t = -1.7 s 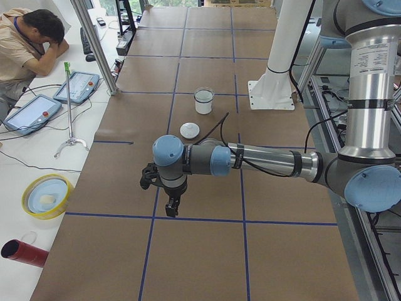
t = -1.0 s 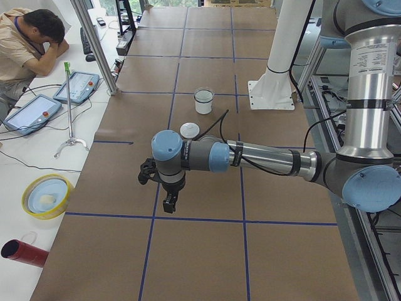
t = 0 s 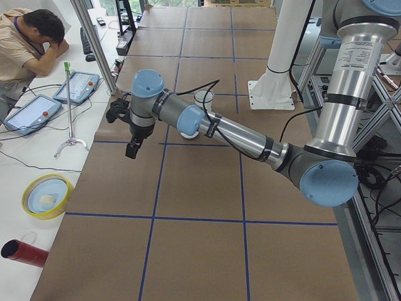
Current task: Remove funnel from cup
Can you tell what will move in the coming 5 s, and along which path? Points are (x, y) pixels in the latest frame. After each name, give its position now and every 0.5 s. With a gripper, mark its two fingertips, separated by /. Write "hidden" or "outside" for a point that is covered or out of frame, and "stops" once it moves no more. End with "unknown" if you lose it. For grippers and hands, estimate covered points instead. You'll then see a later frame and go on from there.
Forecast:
clear glass funnel: (204, 95) (204, 95) (204, 95) (204, 95) (204, 95) (204, 95) (204, 95) (204, 95) (204, 92) (197, 88) (179, 83)
robot's left gripper: (133, 141)/(142, 123) (161, 105)/(164, 89) (183, 82)/(182, 69) (196, 84)/(193, 74) (200, 91)/(198, 83) (200, 92)/(199, 86) (200, 94)/(199, 88) (201, 92)/(200, 89) (201, 89)/(201, 89) (203, 75)/(203, 75) (184, 59)/(184, 59)

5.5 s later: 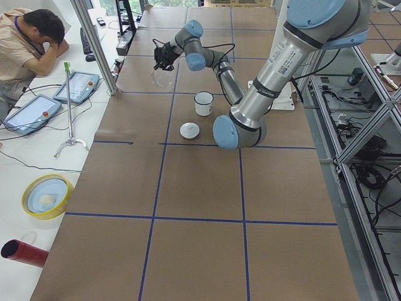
clear glass funnel: (162, 78) (145, 107) (139, 119) stops
robot's left gripper: (154, 72)/(153, 72) (135, 104)/(135, 103) (133, 113)/(133, 113) (135, 115)/(133, 112) (140, 107)/(132, 93) (157, 96)/(153, 82) (172, 103)/(170, 89) (185, 119)/(184, 107) (192, 133)/(191, 121) stops

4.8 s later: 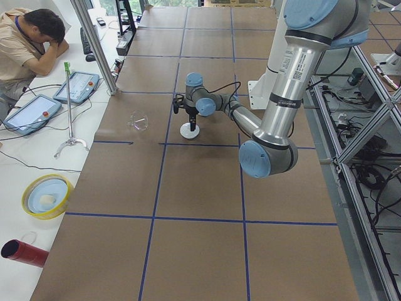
white round lid: (189, 130) (189, 130) (189, 130) (189, 130) (189, 130) (189, 129) (188, 123) (185, 110) (190, 104) (195, 98) (199, 94)
robot's left gripper: (193, 131)/(192, 120) (192, 130)/(191, 122) (188, 131)/(188, 123) (188, 131)/(187, 123) (188, 131)/(188, 123) (188, 130)/(188, 125) (187, 126)/(186, 121) (183, 102)/(182, 98) (190, 88)/(189, 84) (196, 91)/(195, 87) (198, 92)/(197, 88)

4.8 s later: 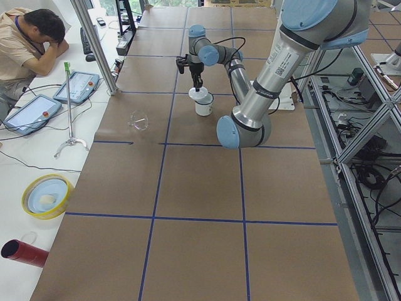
robot's left gripper: (198, 92)/(196, 88) (200, 93)/(198, 89) (202, 94)/(200, 91) (202, 94)/(201, 91) (203, 95)/(201, 92) (203, 96)/(201, 92) (203, 96)/(201, 92) (203, 96)/(201, 92) (203, 97)/(201, 91) (201, 94)/(198, 83) (177, 102)/(180, 89)

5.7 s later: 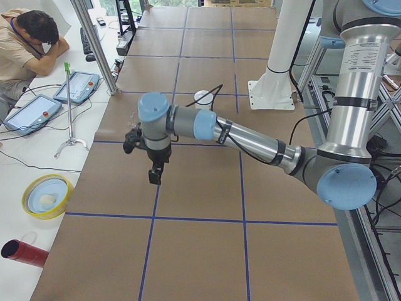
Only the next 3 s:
robot's left gripper: (157, 180)/(165, 161) (184, 218)/(188, 194) (186, 221)/(190, 197) stops

